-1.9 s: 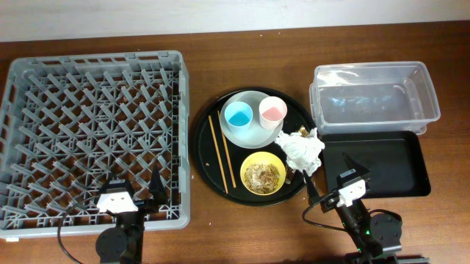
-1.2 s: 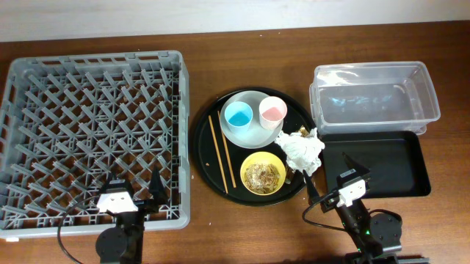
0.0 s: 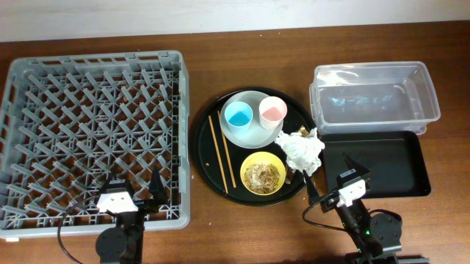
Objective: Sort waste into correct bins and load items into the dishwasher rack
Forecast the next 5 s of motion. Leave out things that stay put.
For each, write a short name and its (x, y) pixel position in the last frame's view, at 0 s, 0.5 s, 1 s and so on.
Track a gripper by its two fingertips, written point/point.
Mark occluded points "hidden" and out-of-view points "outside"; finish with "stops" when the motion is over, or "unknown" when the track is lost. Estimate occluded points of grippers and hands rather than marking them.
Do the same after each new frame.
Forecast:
wooden chopstick: (218, 154) (218, 154) (218, 154) (218, 154) (218, 154) (218, 154) (218, 154) (218, 154) (218, 154) (218, 150) (206, 135)
left gripper: (111, 170)/(156, 166) (111, 170)/(156, 166) (112, 170)/(157, 166) (111, 164)/(158, 168) (146, 153)/(183, 158) (191, 142)/(214, 145) (206, 138)/(222, 142) (209, 138)/(222, 142) (212, 139)/(221, 142) (215, 137)/(218, 137) (204, 123)/(208, 124)

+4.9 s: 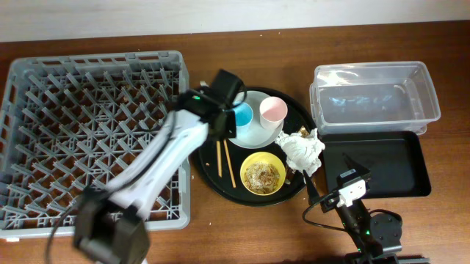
wooden chopstick: (217, 135) (162, 134) hidden hidden hidden hidden hidden hidden hidden hidden hidden
wooden chopstick: (227, 149) (227, 149) (227, 149) (227, 149) (227, 149) (225, 150) (218, 135) (196, 129) (173, 134) (173, 141) (173, 141)
left gripper: (215, 123)/(219, 124) (160, 122)/(164, 122) (159, 124)/(169, 126) (162, 122)/(179, 125) (202, 138)/(217, 143) (220, 147)/(228, 150) (216, 136)/(220, 138) (194, 129)/(199, 131) (170, 132)/(176, 133) (169, 128)/(183, 130) (223, 116)/(238, 122)

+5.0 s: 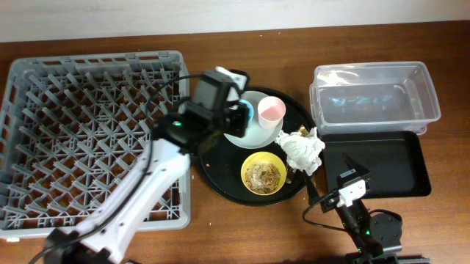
blue cup: (239, 115) hidden hidden hidden (232, 117) (239, 125) (249, 128) (253, 120) (255, 113) (258, 117) (259, 120)
left gripper: (223, 116)/(238, 122) (238, 120)/(252, 127) (242, 124)/(248, 127) (242, 121)/(248, 124) (237, 123)/(242, 126) (235, 131)/(239, 133) (239, 132)/(242, 135) (240, 125)/(243, 128) (239, 118)/(243, 120) (241, 122)/(245, 124) (240, 125)/(244, 127)
right gripper: (304, 171)/(344, 153) (304, 171)/(344, 153) (304, 171)/(344, 153) (304, 171)/(344, 153) (309, 167)/(351, 153) (304, 171)/(342, 153) (289, 152)/(317, 132) (286, 137)/(297, 113) (287, 141)/(283, 106) (278, 145)/(276, 103) (270, 143)/(270, 103)

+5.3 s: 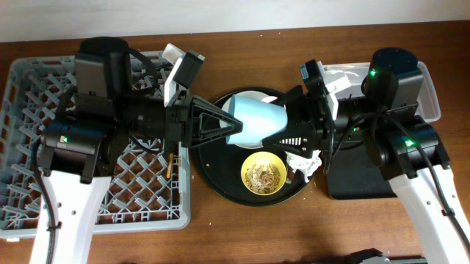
blue cup: (256, 120) (254, 97) (211, 75) hidden hidden hidden hidden (160, 105) stops
left gripper: (239, 125)/(243, 127) (202, 106)/(206, 111) (124, 113)/(127, 118) (115, 125)/(118, 131) (110, 131)/(112, 136) (156, 127)/(162, 133) (221, 119)/(232, 127) (277, 113)/(292, 122) (278, 116)/(288, 122) (278, 119)/(284, 122) (250, 88)/(255, 91)
right gripper: (263, 141)/(269, 103) (254, 117)/(268, 90) (209, 90)/(220, 72) (176, 99)/(187, 82) (156, 112)/(168, 97) (221, 96)/(231, 82) (317, 70)/(325, 56) (400, 47)/(405, 33) stops

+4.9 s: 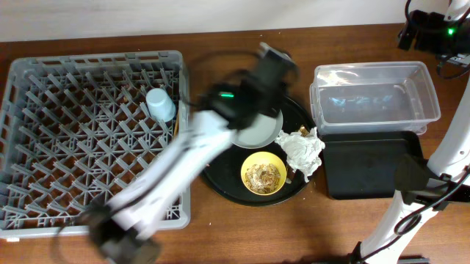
pink cup: hidden (145, 64) (138, 88) (134, 100) (129, 109) (127, 109) hidden (126, 109) stops
left gripper: (268, 93)/(273, 96) (136, 53)/(140, 56) (123, 77)/(126, 80) (119, 89)/(120, 95) (118, 91)/(116, 103) (126, 80)/(125, 92) (190, 98)/(189, 114) (225, 112)/(221, 128) (217, 104)/(215, 124) stops
right gripper: (400, 47)/(405, 33) (400, 47)/(405, 33) (400, 47)/(405, 33) (400, 47)/(405, 33) (400, 47)/(405, 33) (400, 47)/(405, 33) (400, 47)/(405, 33) (400, 47)/(405, 33) (391, 40)/(376, 26) (382, 129)/(376, 107) (308, 166)/(307, 142)

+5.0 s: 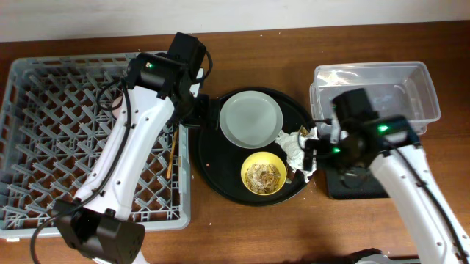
crumpled white napkin: (301, 152) (301, 152) (301, 155) (301, 153) (312, 132) (330, 118) (330, 118) (330, 118) (339, 112) (347, 106) (355, 100)
brown and gold wrapper: (296, 155) (296, 155) (296, 155) (297, 153) (313, 127) (361, 92) hidden hidden hidden hidden hidden
right gripper: (308, 166)/(307, 142) (296, 160)/(294, 133) (295, 159)/(293, 142) (298, 150)/(296, 144) (315, 124)/(313, 118) (363, 89)/(361, 84) (349, 105)/(345, 96) (334, 122)/(330, 109) (325, 116)/(321, 102) (316, 110)/(312, 95) (306, 103)/(303, 88)

